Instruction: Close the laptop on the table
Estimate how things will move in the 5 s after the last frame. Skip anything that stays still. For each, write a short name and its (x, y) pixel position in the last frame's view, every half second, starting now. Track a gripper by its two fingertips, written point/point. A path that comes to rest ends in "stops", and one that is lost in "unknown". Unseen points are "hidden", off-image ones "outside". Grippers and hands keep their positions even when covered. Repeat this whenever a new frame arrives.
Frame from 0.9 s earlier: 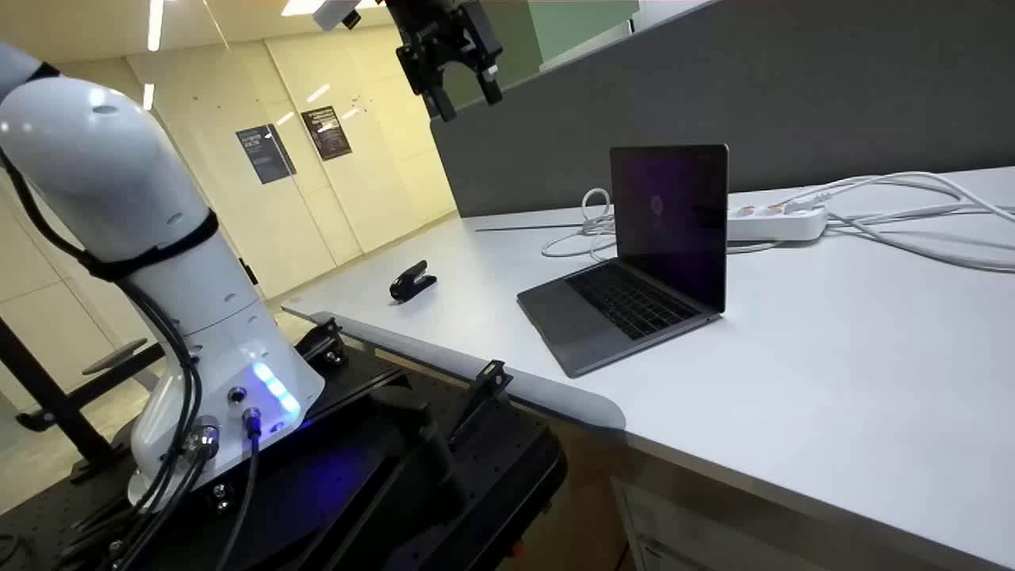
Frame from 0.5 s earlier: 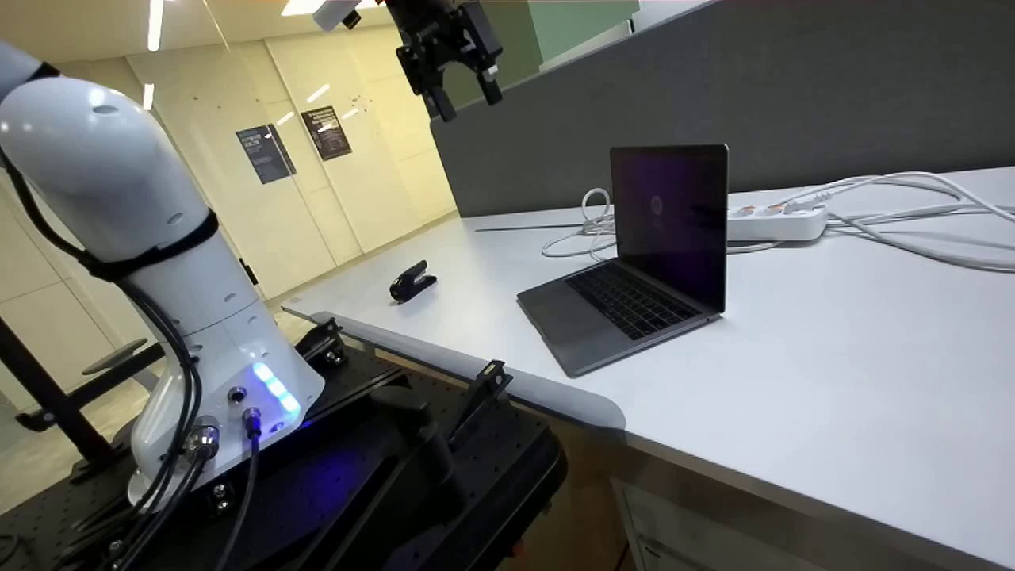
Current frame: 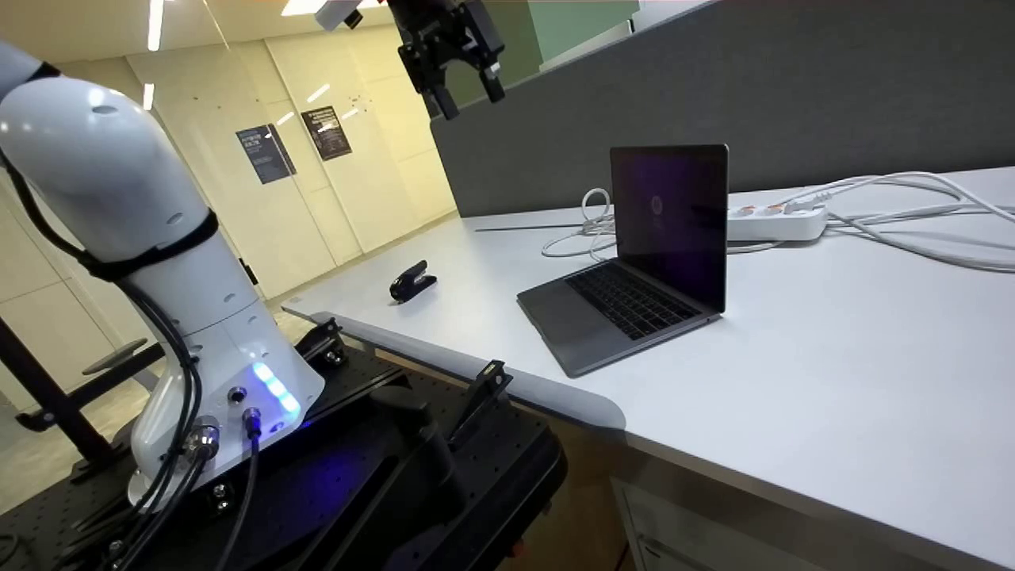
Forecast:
gripper: (498, 99)/(456, 116) (562, 73)/(518, 95) (590, 91)/(548, 96) (608, 94)/(570, 91) (640, 82)/(601, 84) (681, 93)/(644, 95) (694, 109)/(654, 114) (700, 119)/(659, 123) (706, 135)/(663, 138) (697, 148)/(656, 149) (678, 158)/(640, 158)

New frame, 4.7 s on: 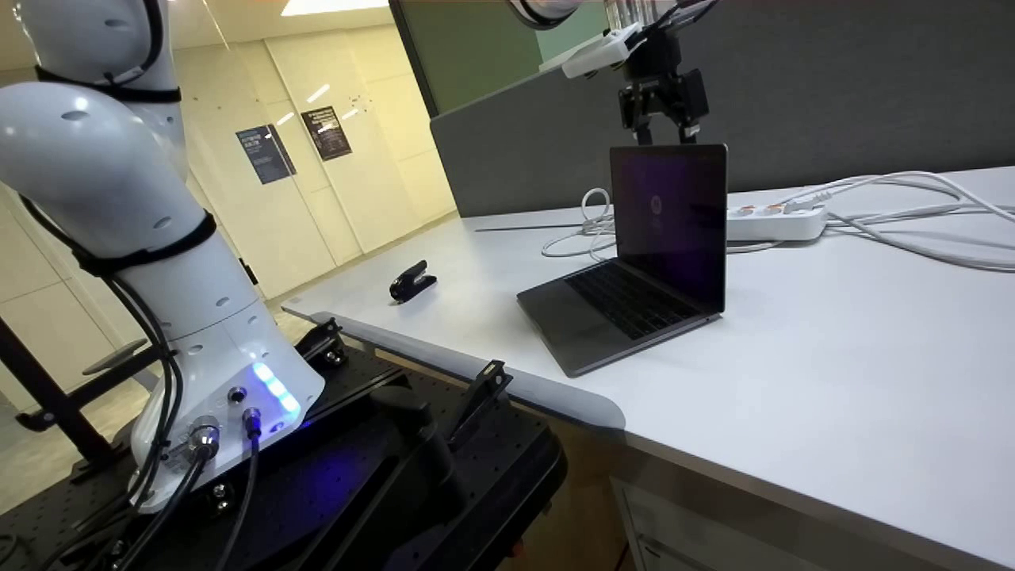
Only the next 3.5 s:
dark grey laptop with stickers: (641, 270) (632, 275) (623, 281) (616, 296) (614, 305) stops
gripper: (689, 153)/(649, 153) (664, 164)/(629, 162) (609, 194)/(586, 187) (566, 228)/(552, 219) (551, 266)/(539, 253) (554, 295)/(541, 278) (573, 312)/(555, 295) (574, 321)/(554, 303)

